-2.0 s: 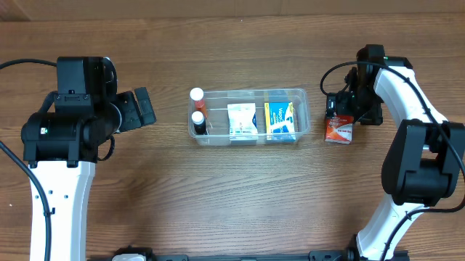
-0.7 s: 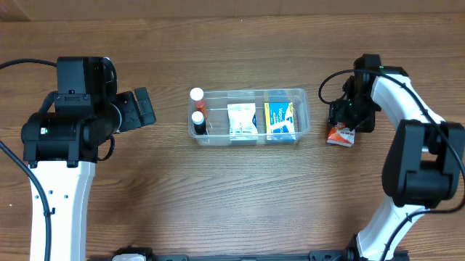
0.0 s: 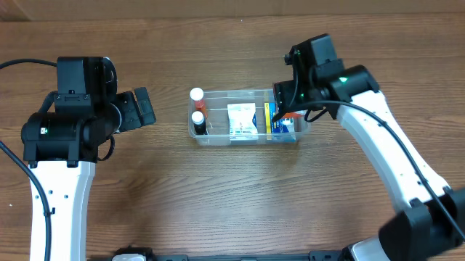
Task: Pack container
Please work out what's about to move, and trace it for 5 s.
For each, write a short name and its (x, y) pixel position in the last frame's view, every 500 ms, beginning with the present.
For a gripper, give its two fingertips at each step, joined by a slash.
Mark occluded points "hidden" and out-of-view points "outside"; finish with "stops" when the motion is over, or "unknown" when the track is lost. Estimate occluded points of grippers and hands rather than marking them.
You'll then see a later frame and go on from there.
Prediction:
robot's left gripper: (105, 116)/(147, 104) (105, 116)/(147, 104) (105, 116)/(147, 104) (113, 103)/(155, 95) (116, 114)/(158, 108) (109, 170)/(153, 167) (114, 192)/(156, 187) stops
robot's right gripper: (277, 99)/(303, 95) (270, 115)/(300, 110) (271, 99)/(305, 94) (356, 42)/(395, 55) (367, 67)/(408, 83) (351, 146)/(391, 159) (351, 153)/(390, 166) (353, 143)/(393, 154) (343, 145)/(379, 148) (333, 149)/(369, 148) (331, 149)/(368, 147)

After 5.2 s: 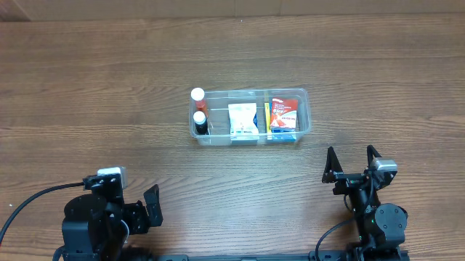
robot's left gripper: (114, 192)/(156, 188) (114, 192)/(156, 188) (114, 180)/(155, 176) (112, 147)/(156, 149) (121, 153)/(162, 156) stops

